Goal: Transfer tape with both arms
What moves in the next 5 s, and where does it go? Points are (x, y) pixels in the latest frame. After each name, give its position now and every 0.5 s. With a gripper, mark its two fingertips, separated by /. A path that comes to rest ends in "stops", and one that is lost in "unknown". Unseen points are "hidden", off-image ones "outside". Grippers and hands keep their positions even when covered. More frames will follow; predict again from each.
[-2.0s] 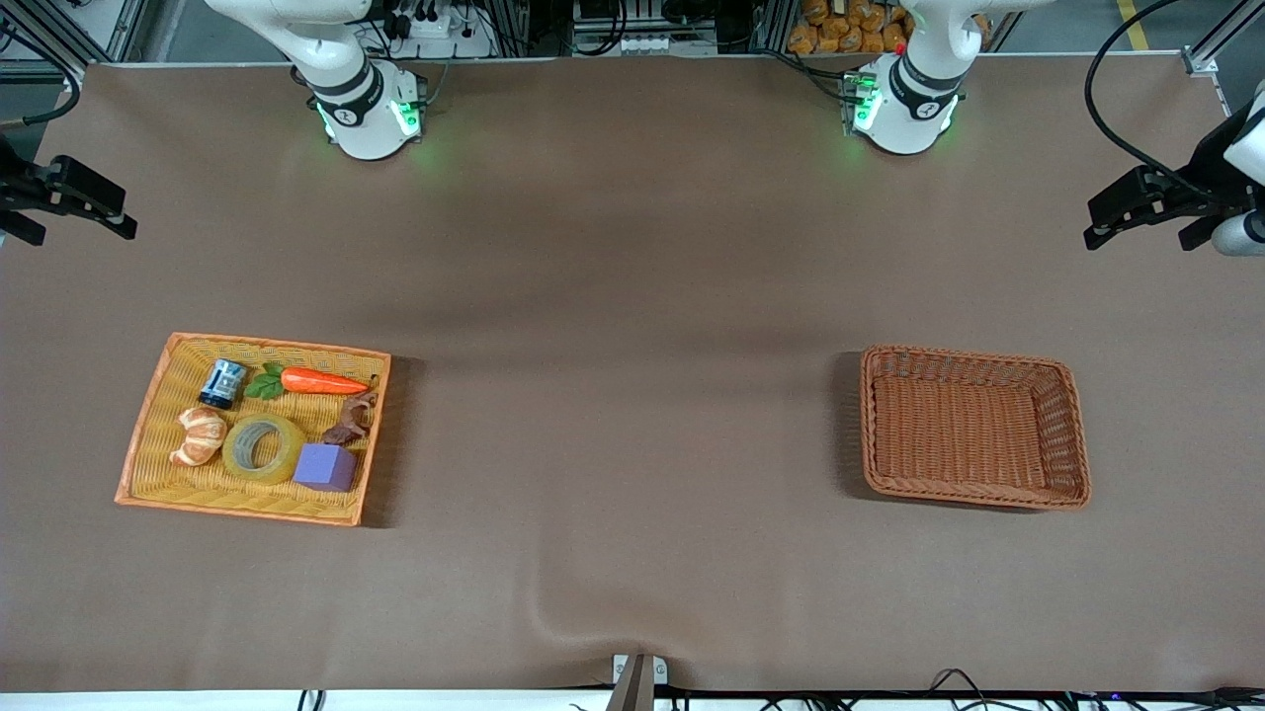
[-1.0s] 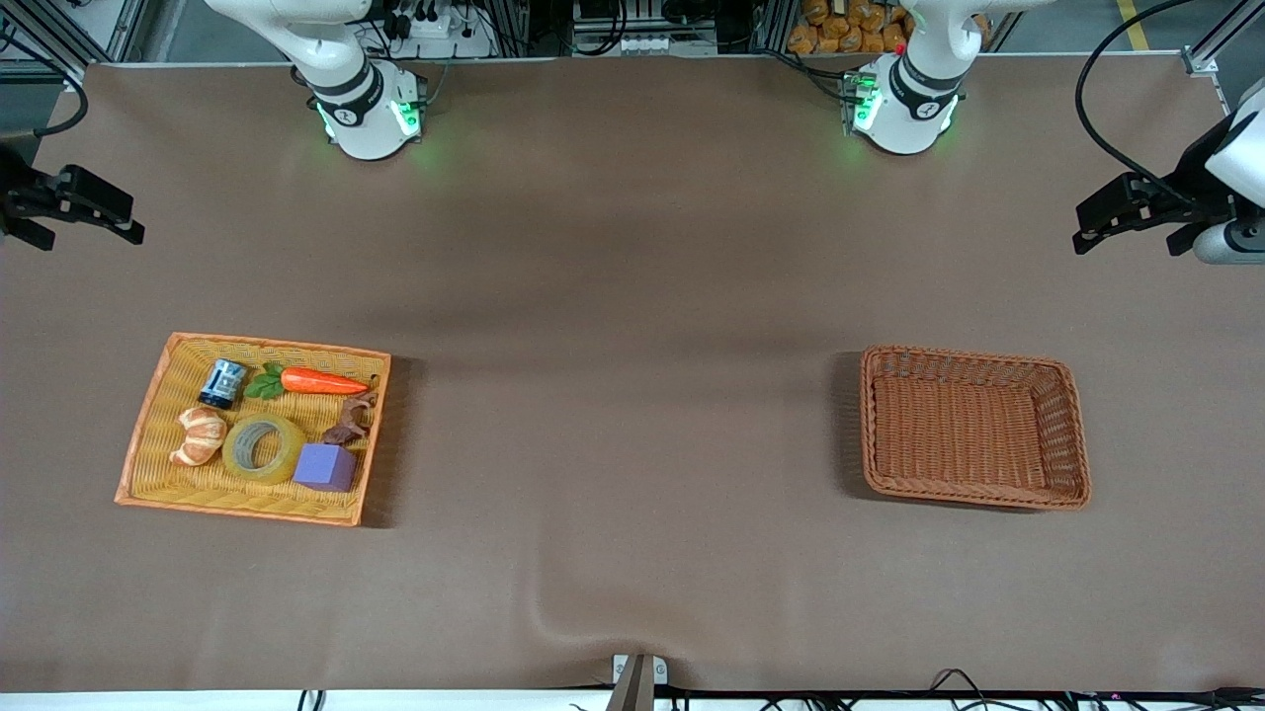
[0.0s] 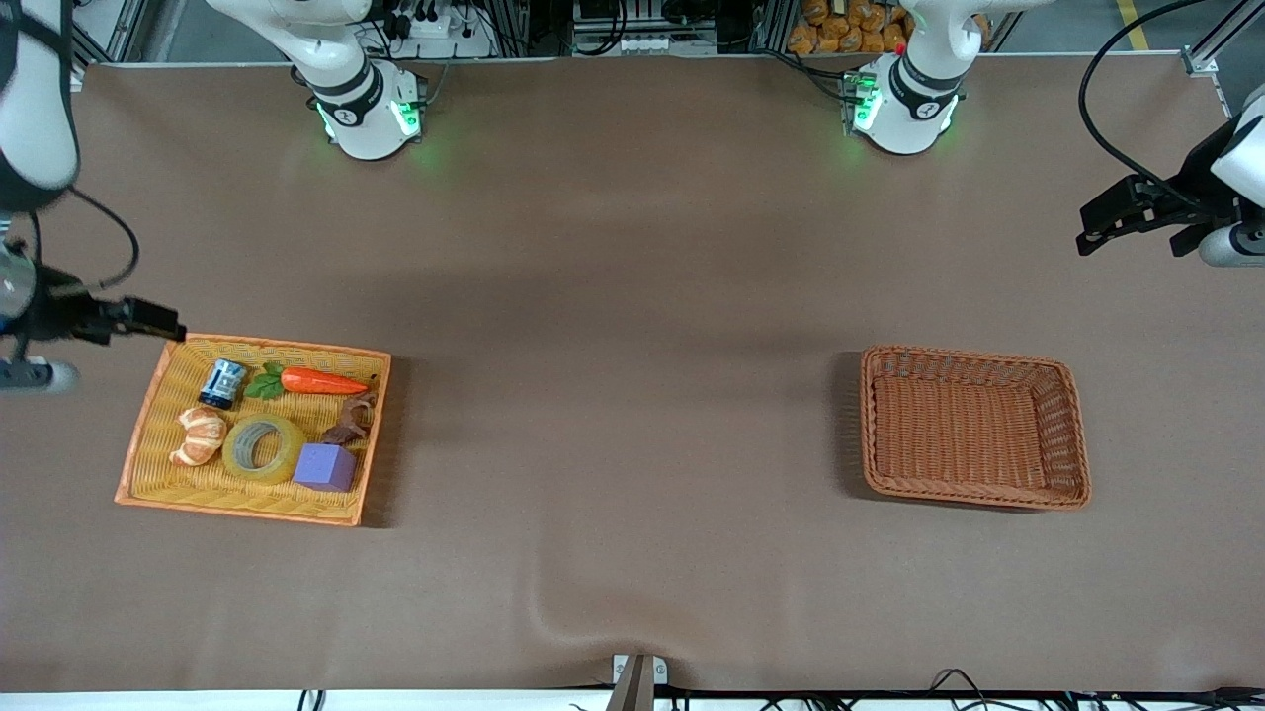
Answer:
yellow tape roll: (263, 448) (263, 448) (263, 448) (263, 448) (264, 446) (278, 440) (314, 432) (350, 423) (474, 392) (609, 357) (632, 381)
robot's left gripper: (1084, 249)/(1169, 248) (1085, 249)/(1172, 249) (1083, 250)/(1169, 250) (1087, 250)/(1173, 250) (1087, 250)/(1176, 250) (1088, 251)/(1177, 250) (1091, 251)/(1180, 250) (1085, 258)/(1173, 257) (1065, 290)/(1148, 290) (1004, 341)/(1078, 345) (916, 377)/(982, 383)
robot's right gripper: (112, 339)/(182, 337) (169, 407)/(225, 410) (204, 435)/(255, 438) (214, 443)/(264, 444) (236, 443)/(255, 443) (229, 441)/(240, 440) (199, 431)/(212, 428) (296, 432)/(309, 428) (458, 390)/(471, 388) (573, 355)/(586, 354) (599, 377)/(618, 377)

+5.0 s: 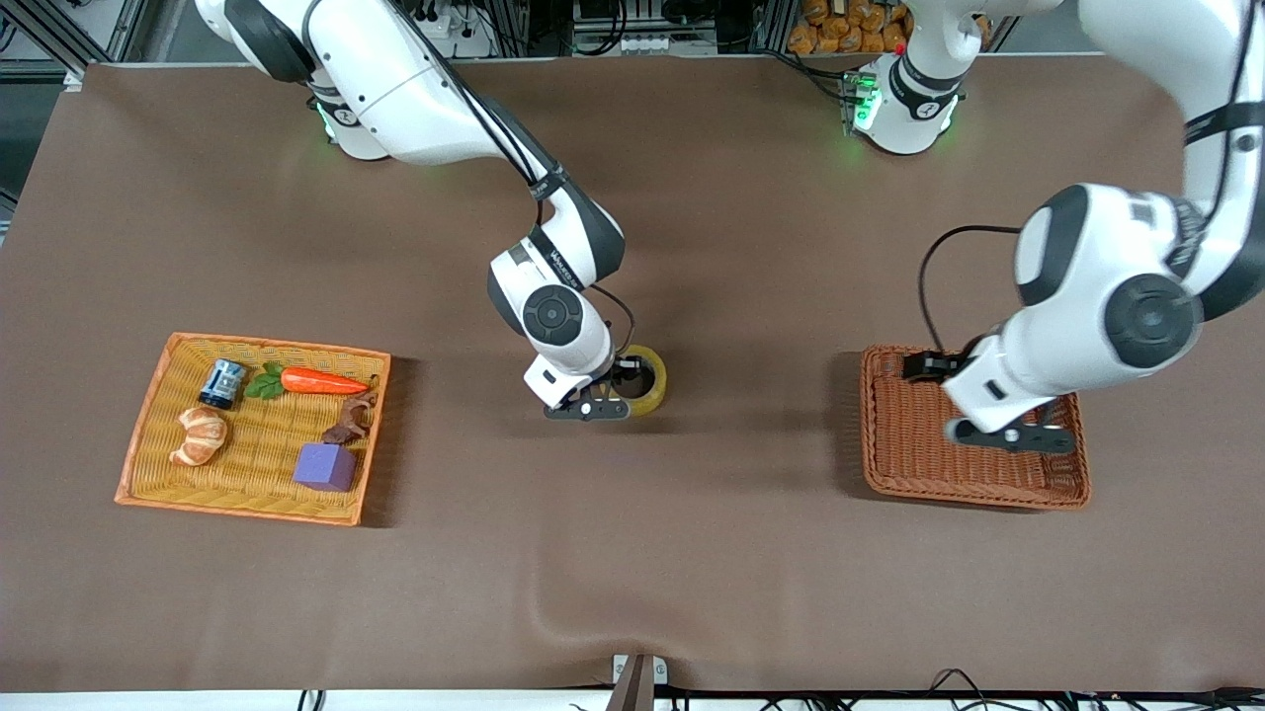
yellow tape roll: (632, 381) (632, 381) (632, 381) (632, 381) (632, 381) (634, 389) (730, 408) (812, 419) (889, 429) (967, 438) (982, 440)
robot's left gripper: (914, 377)/(980, 383) (818, 377)/(881, 385) (691, 374)/(748, 373) (641, 376)/(693, 373) (639, 380)/(671, 379) (652, 389)/(664, 388) (745, 407)/(759, 406) (937, 433)/(952, 435) (996, 441)/(1010, 444) (1005, 445)/(1060, 456) (1078, 395)/(1161, 410)
robot's right gripper: (599, 378)/(618, 377) (565, 394)/(619, 394) (421, 425)/(480, 422) (230, 398)/(296, 388) (74, 304)/(152, 297) (68, 282)/(142, 286) (64, 269)/(138, 274) (77, 262)/(152, 266) (56, 276)/(134, 279) stops

